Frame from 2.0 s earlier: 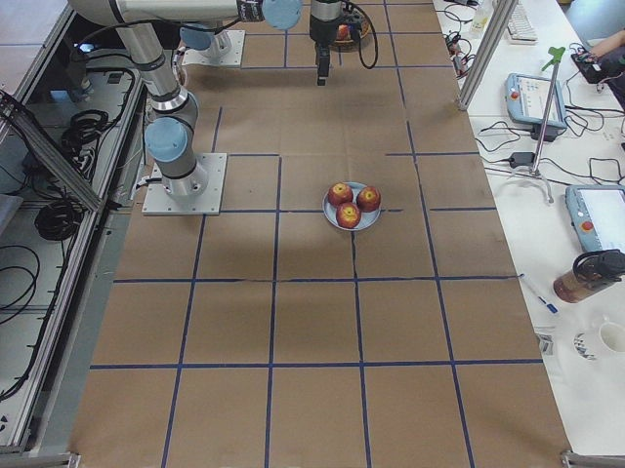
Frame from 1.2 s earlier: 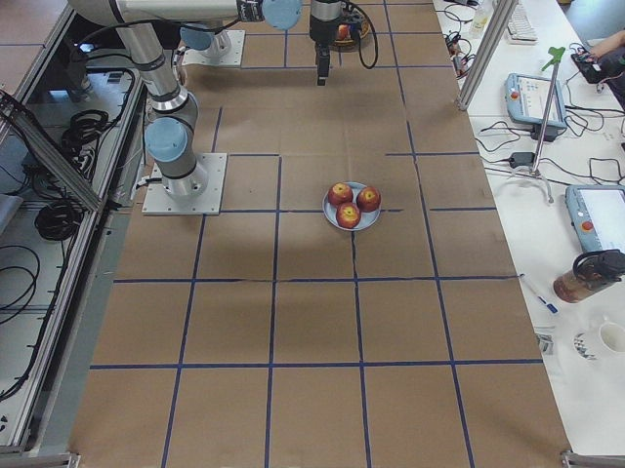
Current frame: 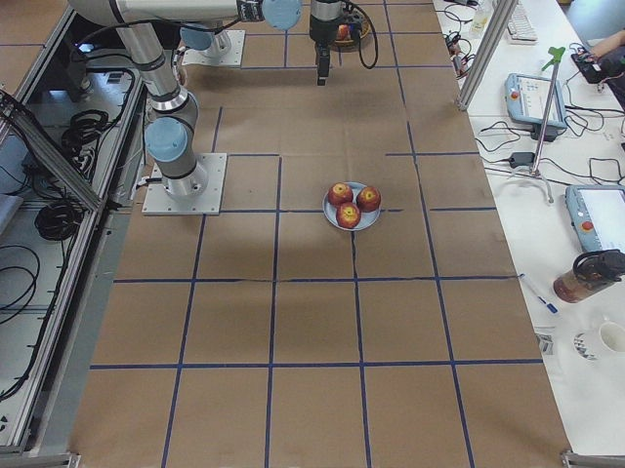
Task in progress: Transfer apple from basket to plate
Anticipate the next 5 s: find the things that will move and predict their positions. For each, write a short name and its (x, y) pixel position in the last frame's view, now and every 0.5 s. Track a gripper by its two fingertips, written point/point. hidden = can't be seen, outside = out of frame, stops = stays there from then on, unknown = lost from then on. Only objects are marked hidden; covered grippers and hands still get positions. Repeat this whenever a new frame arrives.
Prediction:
red-yellow apple: (341, 31) (341, 31) (341, 31) (341, 31) (341, 31) hidden hidden hidden (345, 84) (347, 97) (347, 98)
robot's left gripper: outside/(321, 2) outside/(327, 10) (339, 14)/(334, 25) (342, 21)/(337, 31) (344, 27)/(339, 37) (344, 31)/(340, 39) (346, 26)/(343, 32) (347, 42)/(345, 50) (348, 81)/(346, 90) (350, 97)/(348, 106) (350, 97)/(348, 108)

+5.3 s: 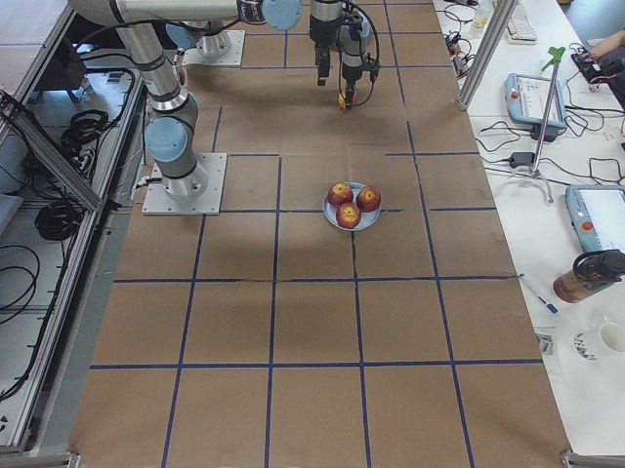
robot's left gripper: (351, 92)/(349, 108) (356, 53)/(354, 68) outside/(343, 7) outside outside outside outside stops
robot's right gripper: (319, 66)/(321, 85) (319, 66)/(321, 85) (319, 64)/(321, 83) (325, 57)/(325, 75) (336, 50)/(335, 66) (345, 60)/(344, 76) (352, 77)/(351, 92) (352, 89)/(352, 104) (350, 94)/(350, 108) (352, 96)/(353, 105) (354, 77)/(355, 86)

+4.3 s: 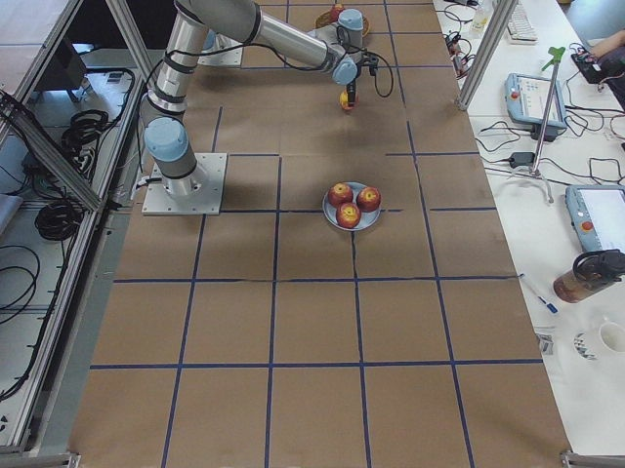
red-yellow apple: (348, 99) (351, 101) (354, 102) (357, 108) (354, 151) (352, 180) (351, 186) (351, 192) stops
robot's right gripper: (351, 97)/(351, 107) (355, 86)/(355, 96) (353, 70)/(354, 80) (359, 107)/(363, 118) (358, 154)/(363, 167) (351, 179)/(355, 192) (350, 187)/(353, 201) (351, 185)/(356, 203) (360, 170)/(368, 193) (356, 127)/(364, 149) (330, 78)/(331, 97)

